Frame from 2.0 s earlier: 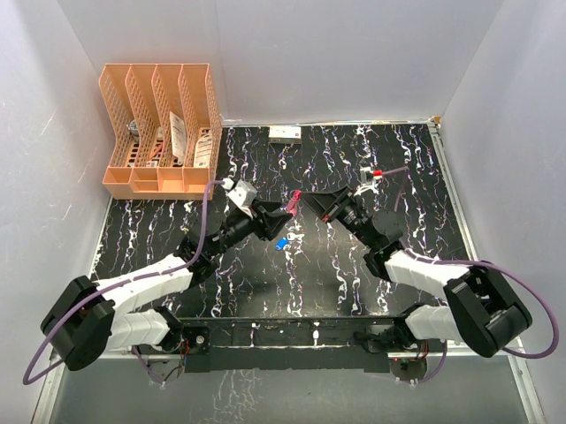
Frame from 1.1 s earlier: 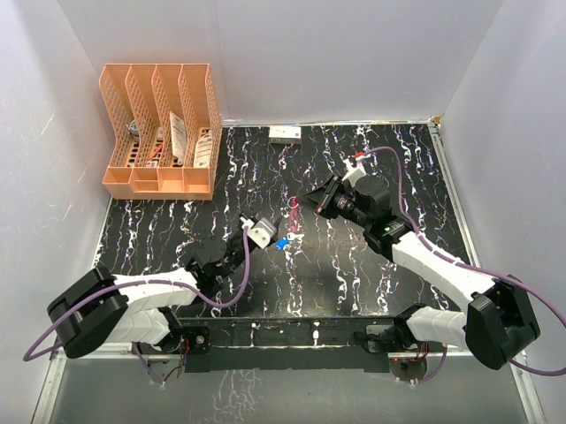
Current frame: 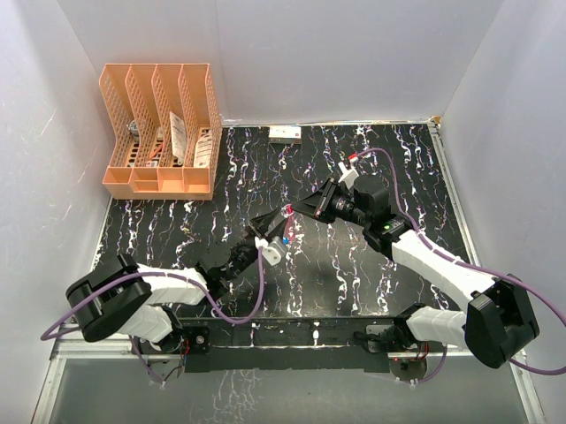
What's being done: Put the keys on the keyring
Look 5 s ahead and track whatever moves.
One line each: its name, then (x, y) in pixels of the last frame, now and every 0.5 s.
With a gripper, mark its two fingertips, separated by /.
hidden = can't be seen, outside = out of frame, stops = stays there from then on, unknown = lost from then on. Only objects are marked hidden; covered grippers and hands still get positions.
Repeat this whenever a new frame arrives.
keyring with pink strap: (288, 223) (291, 224) (293, 226) (293, 226) (287, 224) (287, 219) (297, 199) (290, 199) (282, 202) (280, 203) (280, 212)
robot's left gripper: (282, 209)/(289, 217) (286, 210)/(290, 216) (289, 213)/(291, 216) (291, 215)/(292, 216) (283, 210)/(285, 211) (284, 208)/(285, 210) (293, 194)/(294, 195) (291, 194)/(292, 196) (277, 188)/(279, 189) (280, 191)/(281, 192) (278, 198)/(279, 199)
robot's right gripper: (292, 206)/(292, 206) (291, 207)/(291, 207) (291, 208)/(292, 208) (291, 208)/(291, 208) (297, 197)/(301, 201) (304, 188)/(310, 189) (302, 200)/(313, 198) (304, 200)/(316, 196) (309, 191)/(322, 188) stops

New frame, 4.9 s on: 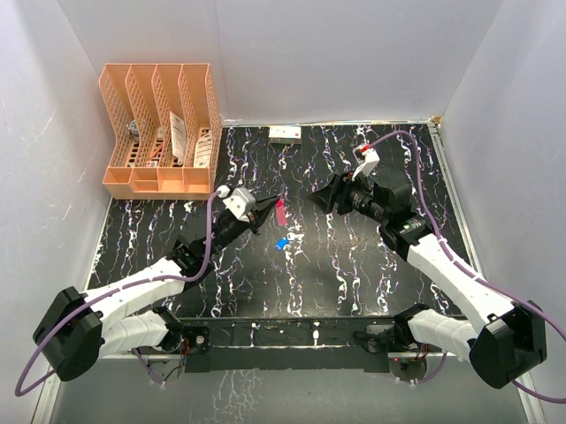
keyring with pink strap: (280, 211) (275, 215) (275, 213) (286, 213) (291, 217) (292, 222) (296, 224) (298, 227) (300, 228) (301, 225) (301, 204)
robot's left gripper: (279, 196)/(280, 197) (274, 204)/(275, 206) (274, 202)/(275, 203) (285, 201)/(286, 203) (294, 203)/(295, 204) (294, 209)/(295, 210) (297, 211)/(298, 212) (299, 213)/(300, 214) (301, 212)/(302, 214) (292, 196)/(297, 206) (257, 180)/(271, 191)
robot's right gripper: (309, 194)/(321, 192) (303, 197)/(313, 196) (301, 197)/(310, 197) (302, 198)/(311, 194) (309, 201)/(318, 192) (305, 211)/(310, 202) (302, 213)/(306, 206) (302, 212)/(303, 210) (301, 213)/(301, 213) (302, 212)/(302, 211) (303, 188)/(303, 188)

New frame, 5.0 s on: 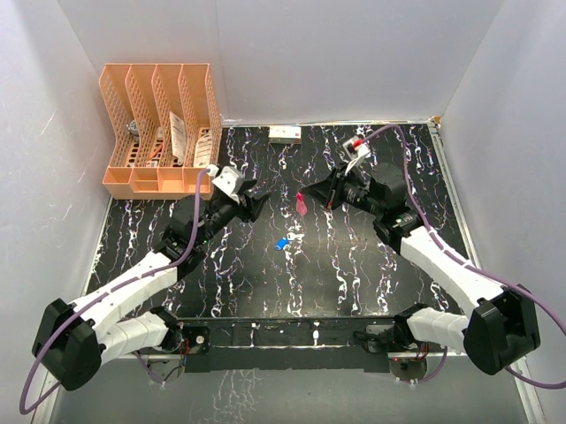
keyring with pink strap: (301, 203) (298, 182) (295, 190) (291, 193) (292, 193) (289, 193) (284, 195) (284, 198) (285, 199) hidden (268, 206)
robot's left gripper: (257, 181)/(271, 191) (270, 183)/(288, 196) (277, 185)/(303, 201) (281, 188)/(301, 202) (273, 180)/(294, 190) (278, 186)/(299, 199) (283, 183)/(303, 195) (286, 183)/(296, 189) (289, 186)/(292, 187) (281, 186)/(284, 188) (272, 188)/(274, 189)
robot's right gripper: (303, 188)/(303, 188) (301, 166)/(301, 166) (298, 175)/(298, 175) (296, 177)/(296, 177) (298, 177)/(298, 177) (295, 177)/(295, 177) (289, 182)/(290, 182) (289, 184)/(289, 184) (290, 184)/(290, 184) (292, 177)/(298, 180) (306, 169)/(314, 171)

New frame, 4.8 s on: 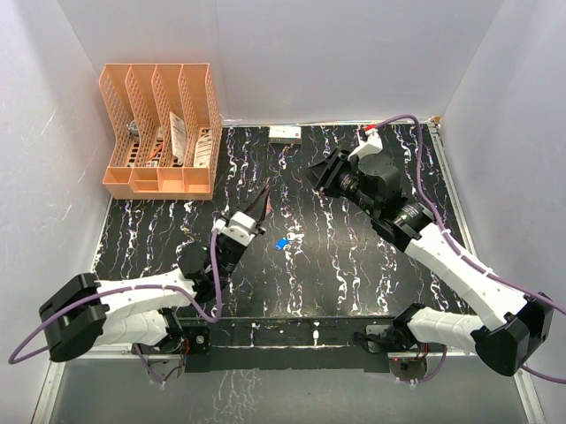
keyring with pink strap: (268, 202) (269, 214) (267, 222) (266, 222) (262, 224) (258, 228) stops
robot's left gripper: (269, 183)/(272, 185) (276, 196)/(278, 198) (274, 203)/(276, 205) (276, 207)/(277, 209) (274, 209)/(275, 211) (266, 209)/(268, 211) (265, 209)/(267, 211) stops
robot's right gripper: (303, 171)/(310, 173) (309, 174)/(316, 175) (309, 180)/(317, 180) (310, 181)/(317, 181) (306, 185)/(316, 185) (292, 223)/(302, 222) (291, 236)/(299, 232) (288, 242)/(296, 237) (285, 239)/(291, 234) stops

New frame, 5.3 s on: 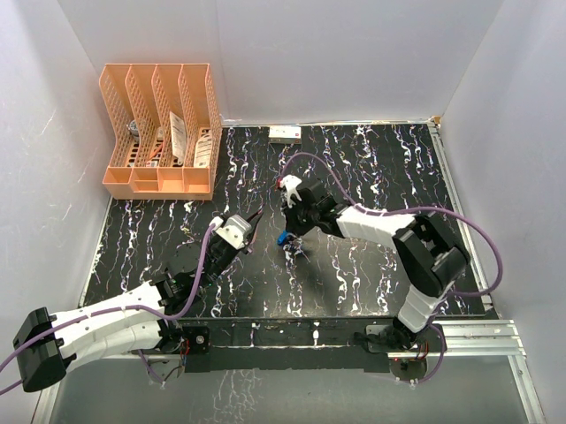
keyring with pink strap: (255, 230) (256, 230) (262, 229) (268, 228) (272, 227) stops
key with blue tag: (285, 237) (286, 207) (296, 215) (294, 215) (292, 215) stops
robot's left gripper: (261, 209)/(263, 211) (264, 210)/(266, 211) (271, 208)/(273, 209) (277, 209)/(279, 211) (281, 210)/(283, 212) (283, 210)/(284, 212) (285, 209)/(287, 211) stops
robot's right gripper: (287, 228)/(287, 228) (289, 202)/(289, 202) (296, 208)/(296, 207) stops

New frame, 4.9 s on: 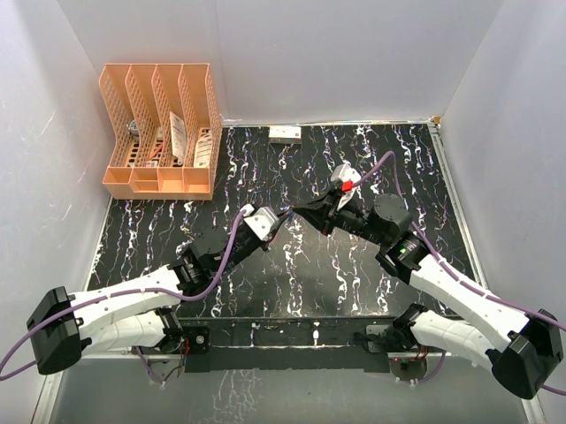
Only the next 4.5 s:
robot's right gripper: (293, 206)/(293, 206) (293, 206)/(293, 206) (293, 206)/(293, 206) (292, 207)/(292, 207) (290, 209)/(290, 209) (289, 212)/(289, 212) (288, 217)/(290, 213) (298, 207)/(303, 200) stops

